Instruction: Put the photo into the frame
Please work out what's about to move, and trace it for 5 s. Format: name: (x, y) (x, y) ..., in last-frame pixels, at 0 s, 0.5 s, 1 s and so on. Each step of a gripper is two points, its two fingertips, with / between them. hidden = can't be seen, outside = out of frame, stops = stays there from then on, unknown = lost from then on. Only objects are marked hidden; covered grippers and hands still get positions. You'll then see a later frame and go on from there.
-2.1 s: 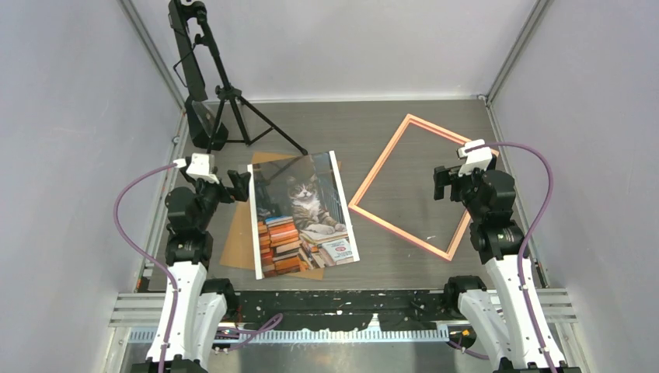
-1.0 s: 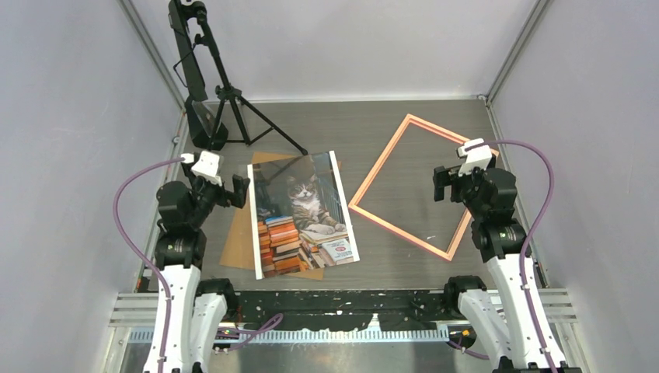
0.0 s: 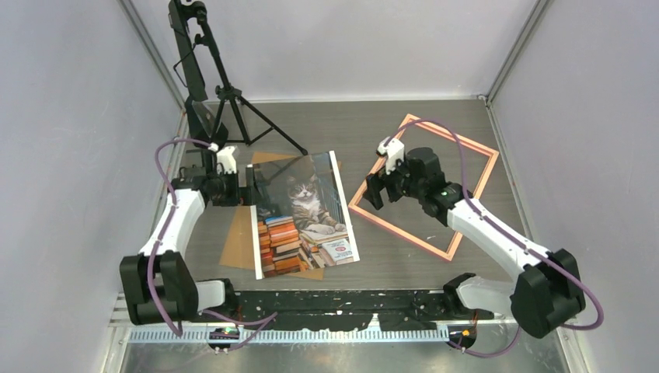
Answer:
robot's left gripper: (237, 202)/(262, 200) (234, 216)/(260, 213) (239, 227)/(263, 220) (243, 228)/(266, 220) (238, 229)/(262, 221) (240, 229)/(263, 219) (244, 229)/(266, 219) (245, 229)/(267, 219) (245, 229)/(267, 219) (247, 229)/(268, 219) (251, 229)/(271, 219)
robot's right gripper: (364, 195)/(384, 178) (335, 223)/(350, 202) (332, 234)/(348, 216) (328, 240)/(343, 226) (327, 236)/(342, 224) (325, 228)/(339, 222) (330, 223)/(342, 220) (331, 217)/(340, 216) stops

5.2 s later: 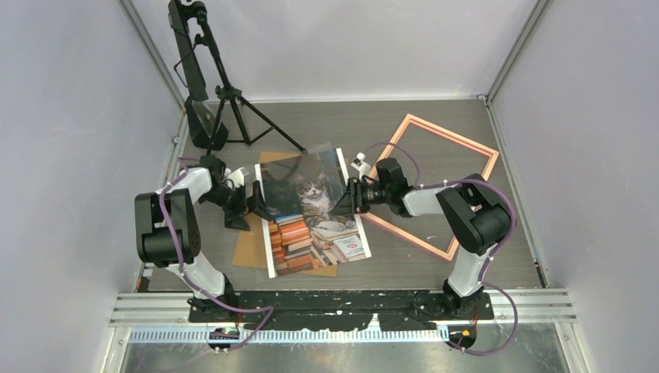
clear plastic sheet: (306, 205) (307, 198) (311, 185) (318, 175) (324, 171) (329, 168) (334, 165) (333, 163) (331, 166) (331, 165) (324, 172)
robot's left gripper: (251, 229)/(272, 219) (251, 224)/(272, 216) (248, 202)/(269, 200) (256, 187)/(274, 186) (271, 178)/(283, 174) (287, 174)/(294, 170) (300, 166)/(300, 163) (301, 166)/(301, 165) (300, 175)/(300, 175) (300, 161)/(300, 161) (299, 163)/(300, 163)
robot's right gripper: (331, 213)/(335, 213) (335, 208)/(335, 208) (344, 193)/(344, 193) (355, 184)/(355, 184) (362, 180)/(362, 180) (367, 177)/(367, 177) (374, 174)/(374, 174) (375, 178)/(375, 178) (375, 180)/(375, 180) (374, 180)/(379, 180) (378, 179)/(390, 179)

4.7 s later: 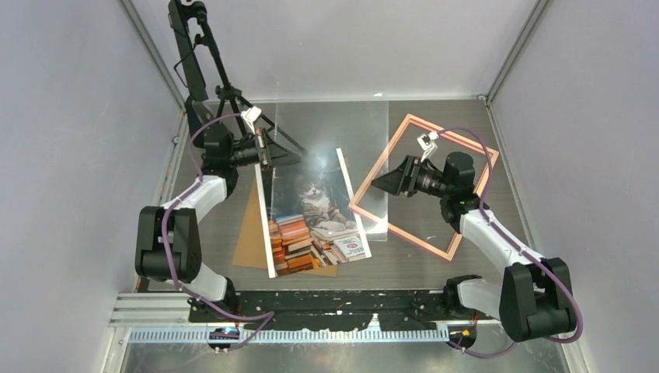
clear plastic sheet: (331, 164) (319, 178) (316, 183) (307, 180) (298, 177) (291, 176) (291, 172) (293, 168) (304, 164) (313, 161) (317, 159)
light wooden picture frame: (426, 182) (426, 182) (426, 182) (426, 182) (426, 182) (426, 183) (423, 187) (413, 194) (405, 197) stops
robot's left gripper: (300, 158)/(300, 158) (298, 172)/(299, 172) (293, 175)/(293, 175) (280, 171)/(280, 171) (272, 168)/(272, 168) (267, 166)/(267, 166) (264, 156)/(264, 156) (270, 153)/(270, 153) (283, 151)/(283, 151) (287, 150)/(287, 150) (292, 145)/(292, 145)
robot's right gripper: (373, 182)/(381, 181) (388, 169)/(405, 169) (410, 172)/(433, 173) (397, 206)/(415, 191) (390, 237)/(400, 216) (392, 238)/(396, 227) (396, 238)/(397, 232) (396, 255)/(397, 249) (398, 260)/(397, 254) (398, 263)/(397, 251) (396, 246)/(404, 221)

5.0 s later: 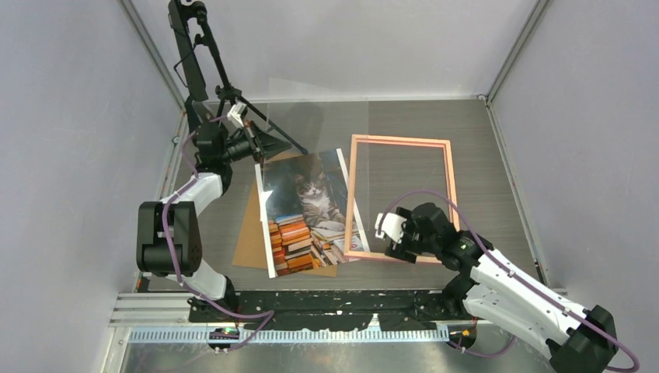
clear plastic sheet: (316, 159) (341, 162) (365, 167) (389, 178) (401, 183) (403, 181) (404, 181) (405, 183) (405, 185) (405, 186) (403, 191)
robot's left gripper: (291, 145)/(291, 144) (315, 148)/(315, 148) (340, 149)/(340, 149) (366, 161)/(366, 160) (374, 162)/(374, 162) (378, 161)/(378, 160) (379, 159)/(379, 159) (380, 164)/(380, 164) (381, 166)/(381, 166) (381, 168)/(381, 168) (378, 173)/(378, 173)
robot's right gripper: (396, 248)/(403, 223) (413, 200)/(436, 185) (437, 179)/(462, 178) (454, 179)/(475, 185) (450, 182)/(469, 187) (450, 180)/(468, 185) (447, 184)/(465, 186) (450, 187)/(468, 189) (449, 196)/(466, 201) (454, 197)/(472, 202) (447, 204)/(463, 207)

